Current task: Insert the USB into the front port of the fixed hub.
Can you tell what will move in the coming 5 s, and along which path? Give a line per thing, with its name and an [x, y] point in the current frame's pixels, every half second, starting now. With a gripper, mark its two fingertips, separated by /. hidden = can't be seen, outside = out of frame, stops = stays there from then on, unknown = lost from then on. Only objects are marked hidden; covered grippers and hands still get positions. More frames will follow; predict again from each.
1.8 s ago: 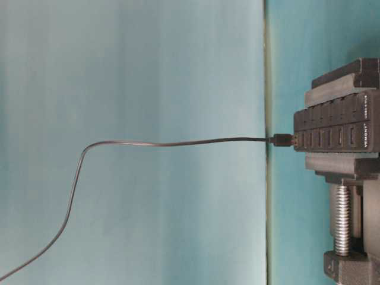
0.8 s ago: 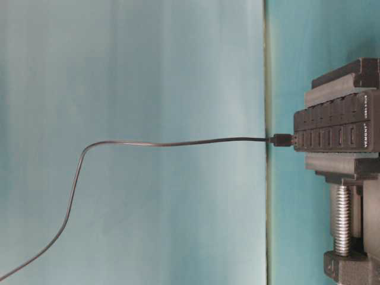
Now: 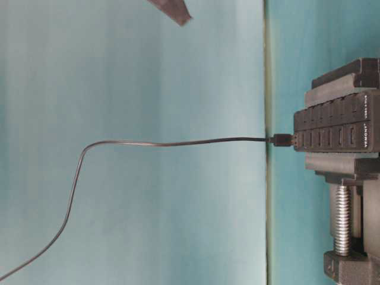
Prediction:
black robot gripper: [186, 22]/[187, 21] [212, 52]/[213, 50] [239, 81]/[240, 80] [257, 102]/[258, 101] [267, 116]/[269, 114] [266, 123]/[267, 121] [269, 125]/[270, 123] [275, 129]/[272, 128] [277, 140]/[272, 138] [280, 145]/[275, 142] [281, 144]/[279, 141]

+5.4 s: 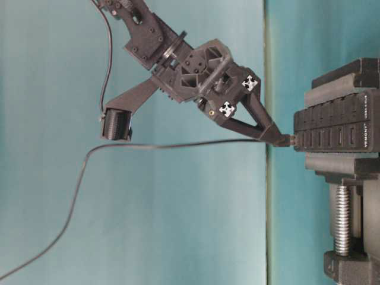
black USB plug: [283, 141] [281, 143] [262, 149] [237, 145] [237, 144] [252, 139] [265, 137] [290, 139] [311, 140] [320, 139] [325, 137]
black robot gripper: [281, 142]/[281, 141] [278, 146]/[278, 144] [256, 151]/[256, 149] [230, 147]/[230, 145] [231, 146]/[231, 144] [245, 141]/[245, 139] [258, 139]/[258, 137] [283, 142]/[282, 140] [304, 143]/[302, 141] [313, 141]/[311, 140] [319, 139]/[316, 138]

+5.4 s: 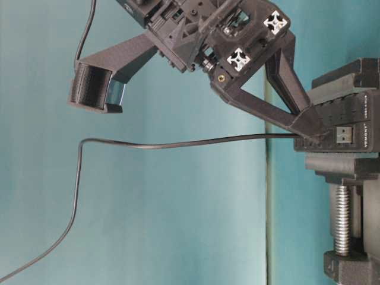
black USB plug: [330, 135] [331, 136] [332, 139] [333, 139] [335, 137] [337, 135] [339, 135] stops
black robot gripper: [324, 137]/[321, 136] [326, 138]/[323, 137] [328, 143]/[325, 141] [328, 143]/[325, 140] [334, 141]/[330, 138] [340, 138]/[336, 137] [344, 139]/[339, 137] [345, 139]/[340, 137] [348, 137]/[339, 136] [353, 134]/[335, 133] [353, 134]/[332, 133]

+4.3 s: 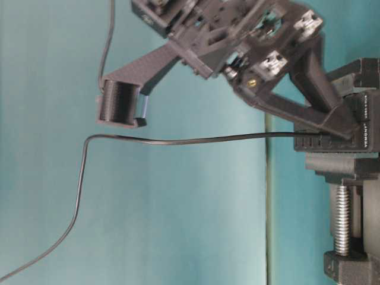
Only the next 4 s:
black robot gripper: [353, 134]/[337, 133] [353, 134]/[333, 133] [342, 125]/[322, 125] [324, 109]/[305, 111] [277, 77]/[267, 81] [242, 51]/[244, 48] [231, 32]/[236, 25] [240, 13]/[234, 26] [242, 10]/[235, 23]

